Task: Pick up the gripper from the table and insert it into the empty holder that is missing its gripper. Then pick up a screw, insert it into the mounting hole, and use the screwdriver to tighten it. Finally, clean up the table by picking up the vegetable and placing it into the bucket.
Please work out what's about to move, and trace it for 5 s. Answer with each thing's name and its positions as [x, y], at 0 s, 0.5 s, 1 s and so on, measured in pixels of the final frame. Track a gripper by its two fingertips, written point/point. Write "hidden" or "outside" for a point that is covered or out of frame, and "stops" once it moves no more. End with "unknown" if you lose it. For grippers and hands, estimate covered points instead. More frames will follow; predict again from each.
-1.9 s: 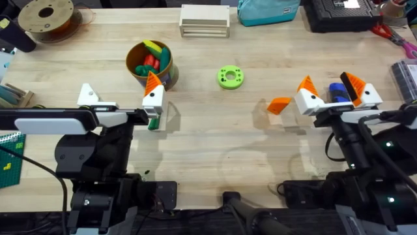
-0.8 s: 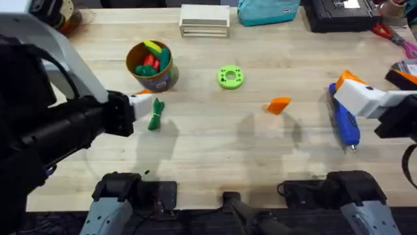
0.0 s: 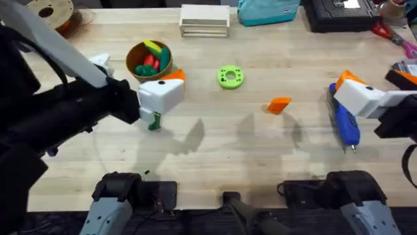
orange gripper finger: [279, 105] [279, 105] [279, 105] [279, 105] [279, 105] [279, 105] [279, 105] [279, 105] [279, 105] [277, 104] [257, 101]
left gripper: [108, 54]/[182, 69] [137, 63]/[204, 95] [177, 89]/[224, 131] [189, 96]/[231, 145] stops
right gripper: [345, 70]/[390, 70] [345, 70]/[390, 70] [345, 70]/[390, 70] [345, 70]/[390, 70] [345, 70]/[390, 70] [324, 85]/[364, 81] [292, 104]/[322, 84] [276, 111]/[299, 85] [274, 111]/[290, 93] [275, 108]/[283, 98] [258, 102]/[263, 97]

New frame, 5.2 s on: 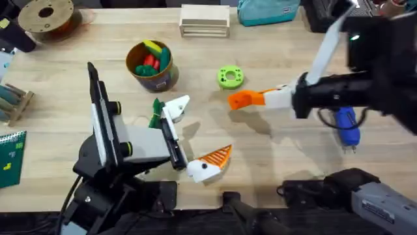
orange gripper finger: [244, 99] [227, 102] [211, 104] [198, 104] [188, 103] [187, 105] [190, 108] [192, 110] stops
left gripper: [189, 96]/[231, 145] [189, 96]/[231, 144] [188, 96]/[231, 144] [186, 95]/[230, 140] [182, 93]/[227, 132] [181, 93]/[227, 131] [185, 95]/[229, 137] [188, 97]/[231, 143] stops
right gripper: [246, 99]/[251, 95] [230, 101]/[235, 100] [214, 102]/[219, 105] [200, 102]/[206, 107] [189, 100]/[196, 106] [184, 97]/[193, 111] [187, 94]/[196, 114] [193, 93]/[201, 115] [198, 102]/[206, 120] [200, 111]/[206, 121] [201, 112]/[206, 120]

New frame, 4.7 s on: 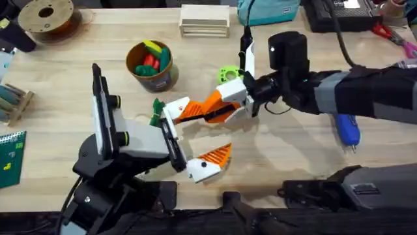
orange gripper finger: [192, 111] [192, 111] [192, 110] [188, 107] [186, 105] [185, 104] [188, 106] [192, 109] stops
left gripper: [188, 97]/[231, 143] [189, 97]/[231, 144] [188, 97]/[231, 142] [186, 95]/[229, 138] [183, 93]/[228, 135] [182, 93]/[227, 134] [194, 97]/[229, 137] [212, 103]/[231, 142] stops
right gripper: [201, 112]/[206, 120] [201, 112]/[206, 119] [199, 110]/[205, 117] [197, 106]/[202, 112] [193, 102]/[199, 109] [192, 101]/[197, 108] [192, 97]/[199, 108] [194, 85]/[206, 99] [199, 68]/[216, 78] [204, 52]/[227, 58] [209, 52]/[233, 53]

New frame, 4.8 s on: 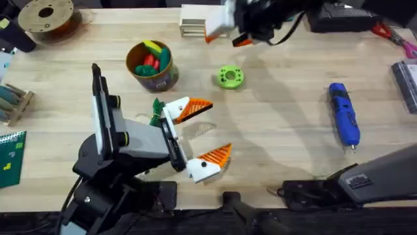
right gripper: [207, 42]/[233, 45] [211, 67]/[233, 66] [215, 86]/[232, 82] [217, 85]/[228, 82] [220, 84]/[225, 82] [220, 83]/[224, 81] [220, 82]/[224, 80] [222, 81]/[226, 79] [217, 84]/[221, 82] [202, 94]/[206, 92] [187, 104]/[190, 102]

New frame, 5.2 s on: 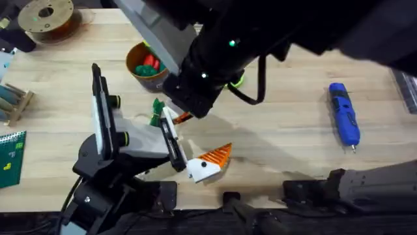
right gripper: [180, 108]/[184, 106] [179, 109]/[183, 107] [179, 111]/[182, 109] [178, 110]/[182, 108] [175, 106]/[179, 104] [169, 102]/[173, 100] [174, 97]/[178, 95] [178, 96]/[182, 94] [177, 107]/[180, 105] stops

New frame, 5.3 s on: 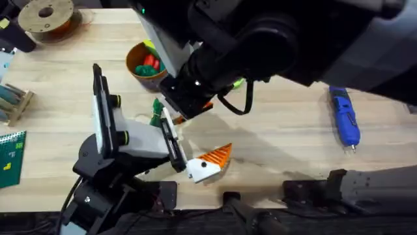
right gripper: [177, 109]/[181, 107] [176, 110]/[180, 108] [177, 100]/[181, 98] [179, 98]/[183, 96] [179, 104]/[182, 102] [177, 108]/[181, 106] [178, 109]/[182, 107] stops

